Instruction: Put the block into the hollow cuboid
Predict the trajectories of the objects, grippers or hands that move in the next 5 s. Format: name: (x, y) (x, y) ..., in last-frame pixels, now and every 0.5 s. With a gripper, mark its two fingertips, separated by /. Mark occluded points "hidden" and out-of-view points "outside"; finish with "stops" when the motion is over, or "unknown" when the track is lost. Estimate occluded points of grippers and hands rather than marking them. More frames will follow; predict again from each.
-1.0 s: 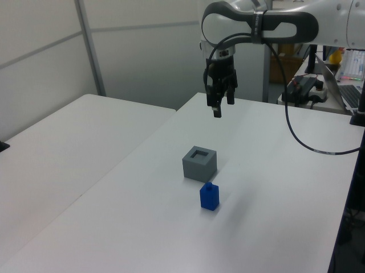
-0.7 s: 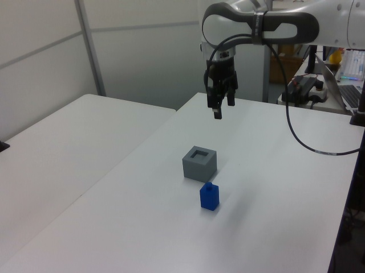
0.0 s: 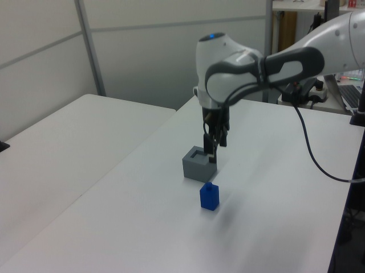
blue block: (209, 197) (209, 197) (209, 197) (206, 189) (199, 143) (200, 137) (200, 142) (201, 146) (200, 147) stops
gripper: (223, 146)/(213, 161) (217, 169)/(209, 185) (215, 185)/(208, 202) (211, 187)/(208, 196) (205, 138)/(198, 145) (206, 131)/(199, 138) (206, 137)/(199, 143) (208, 139)/(200, 145) (208, 140)/(200, 146) (211, 135)/(198, 147) (208, 129)/(194, 140)

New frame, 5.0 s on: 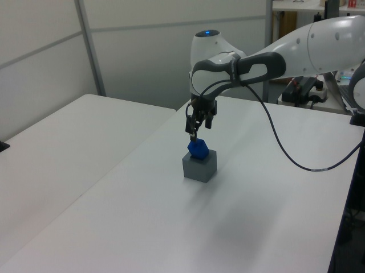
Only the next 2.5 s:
gripper: (208, 129)/(194, 140) (215, 111)/(201, 122) (218, 107)/(204, 119) (218, 107)/(204, 119) (222, 103)/(209, 114) (231, 97)/(218, 109)

